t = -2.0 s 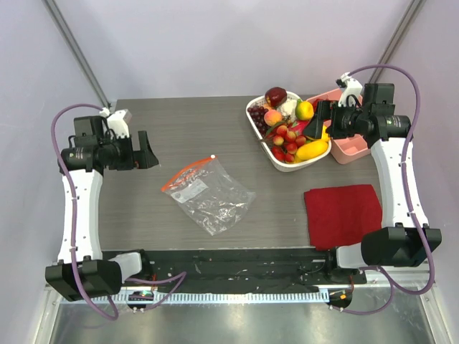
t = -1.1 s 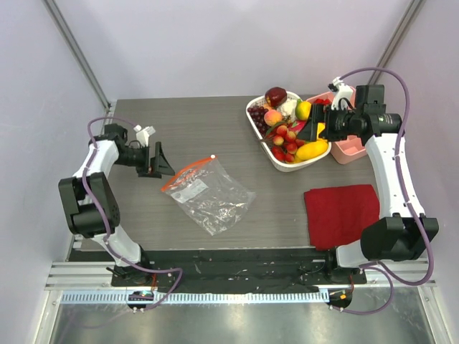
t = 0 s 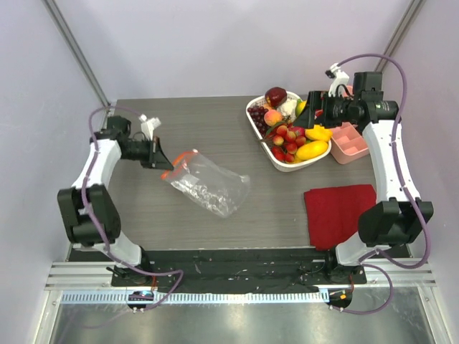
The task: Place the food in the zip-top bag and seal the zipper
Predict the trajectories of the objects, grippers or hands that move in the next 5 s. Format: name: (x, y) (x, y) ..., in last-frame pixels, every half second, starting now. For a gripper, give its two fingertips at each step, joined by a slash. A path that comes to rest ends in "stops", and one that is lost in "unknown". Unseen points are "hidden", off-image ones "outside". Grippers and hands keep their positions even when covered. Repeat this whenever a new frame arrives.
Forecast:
clear zip-top bag with orange zipper: (208, 183) (188, 135) (216, 162) (217, 158) (215, 158) (213, 162) (216, 166) (211, 172) (201, 176) stops
robot's left gripper: (174, 168)/(174, 168) (192, 160)/(192, 160) (214, 184)/(214, 184) (227, 177)/(227, 177) (212, 163)/(225, 171) (175, 144)/(201, 152) (183, 151)/(200, 156) (190, 160)/(191, 160) (177, 168)/(177, 168) (184, 168)/(184, 168) (186, 167)/(186, 167)
robot's right gripper: (294, 124)/(312, 122) (262, 110)/(277, 115) (249, 154)/(264, 164) (235, 142)/(247, 150) (232, 145)/(232, 145) (224, 155)/(224, 155) (217, 155)/(217, 155) (213, 161)/(213, 161) (227, 156)/(227, 156) (236, 142)/(251, 137) (304, 112)/(326, 104)

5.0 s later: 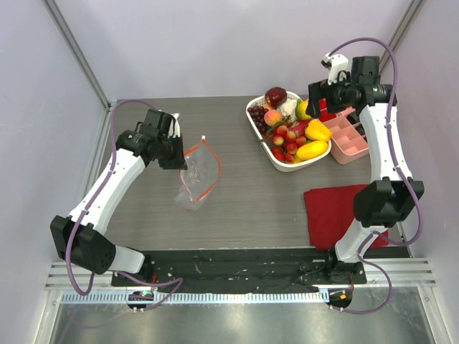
clear zip-top bag with orange zipper: (199, 176) (199, 176) (200, 176) (200, 176) (200, 176) (200, 175) (202, 175) (212, 178) stops
long yellow mango: (311, 150) (311, 150) (311, 150) hidden hidden (306, 146) (278, 120) (221, 121) (208, 143) (211, 167) (212, 192)
robot's left gripper: (186, 167)/(186, 167) (189, 167)/(189, 167) (190, 168)/(190, 168) (190, 167)/(190, 167) (190, 167)/(190, 167) (190, 167)/(190, 167) (194, 167)/(194, 167) (205, 165)/(205, 165) stops
robot's right gripper: (306, 112)/(328, 104) (305, 157)/(313, 136) (309, 163)/(310, 139) (309, 165)/(308, 142) (310, 162)/(309, 144) (315, 161)/(314, 146) (273, 124)/(280, 108) (214, 116)/(222, 106) (202, 148)/(211, 142) (206, 161)/(217, 157) (228, 130)/(245, 127)

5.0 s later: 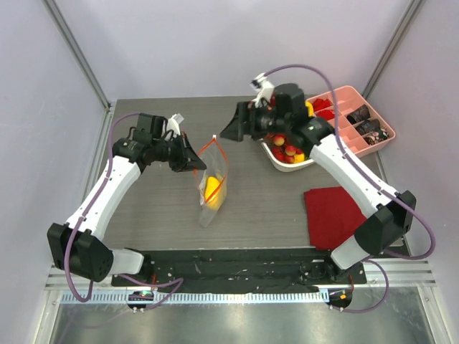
yellow bell pepper: hidden (318, 131) (319, 133) (320, 133) (317, 128) (296, 92) (215, 129) (207, 153) (214, 201) (210, 209) (210, 209)
robot's right gripper: (222, 134)/(239, 131) (300, 119)/(322, 110) (312, 138)/(329, 122) (312, 141)/(326, 124) (315, 137)/(325, 126) (295, 101)/(308, 92) (212, 136)/(221, 125) (207, 163)/(216, 154) (208, 159)/(223, 141) (275, 101)/(298, 95) (296, 111)/(318, 107)

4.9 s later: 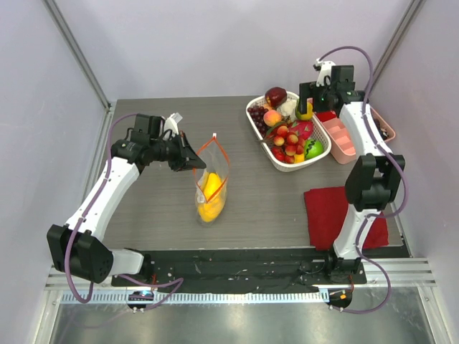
round yellow-green citrus: (304, 110) (304, 110) (305, 106) (282, 87) (222, 135) (217, 187) stops
robot's left gripper: (205, 165)/(205, 165) (205, 165)/(205, 165) (205, 165)/(205, 165) (205, 166)/(205, 166) (205, 166)/(205, 166) (205, 166)/(205, 166) (205, 166)/(205, 166) (199, 167)/(206, 164) (196, 166)/(202, 163) (200, 165)/(200, 165) (200, 165)/(200, 165)
robot's right gripper: (298, 109)/(320, 105) (293, 113)/(314, 107) (297, 114)/(310, 110) (295, 92)/(310, 86) (211, 145)/(219, 128) (209, 173)/(221, 150) (221, 159)/(233, 144) (228, 158)/(228, 158) (226, 158)/(226, 158) (235, 149)/(248, 137) (260, 148)/(267, 133)

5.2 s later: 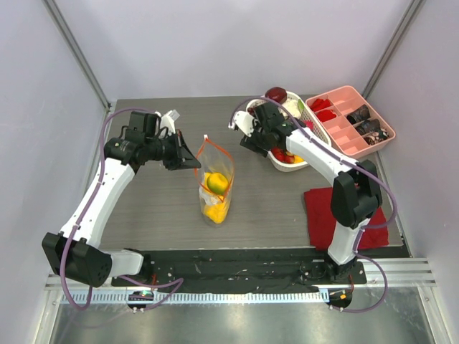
bunch of red lychees: (286, 142) (286, 142) (286, 142) (286, 137) (285, 132) (283, 121) (243, 115) (216, 145) (219, 166) (221, 177) (222, 185)
robot's right gripper: (258, 150)/(265, 134) (258, 148)/(264, 132) (260, 140)/(261, 137) (264, 134)/(264, 134) (275, 113)/(276, 113) (282, 97)/(283, 97) (252, 82)/(253, 81) (217, 120)/(218, 120) (219, 144)/(220, 143) (213, 165)/(213, 164) (207, 175)/(209, 166)

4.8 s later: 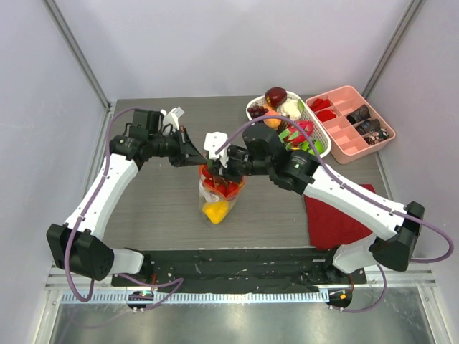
clear zip-top bag with orange zipper: (220, 185) (223, 184) (222, 183) (220, 182) (217, 174) (217, 179) (217, 183) stops
long yellow mango: hidden (215, 183) (215, 182) (214, 181) (226, 173) (224, 179) (221, 185) stops
yellow bell pepper: (216, 211) (214, 210) (215, 210) (216, 211) (228, 202) (227, 208) (226, 213) stops
round yellow-green citrus: hidden hidden hidden (223, 181) (230, 169) (229, 175) (228, 182) stops
bunch of red lychees: (221, 182) (223, 189) (223, 190) (221, 191) (222, 185) (223, 189) (223, 193) stops
orange-pink peach: (272, 119) hidden hidden hidden (272, 119) (272, 119) (272, 119) (272, 119) (271, 117) (270, 93) (232, 135)
robot's left gripper: (207, 161)/(207, 161) (207, 162)/(207, 162) (207, 162)/(207, 162) (202, 165)/(202, 165) (191, 167)/(191, 167) stops
robot's right gripper: (209, 171)/(209, 170) (209, 175)/(218, 153) (239, 159)/(254, 147) (241, 172)/(241, 172) (226, 167)/(226, 167) (232, 148)/(247, 138) (259, 124)/(276, 111) (264, 127)/(278, 112) (269, 124)/(277, 115) (269, 97)/(279, 88) (217, 143)/(223, 129)

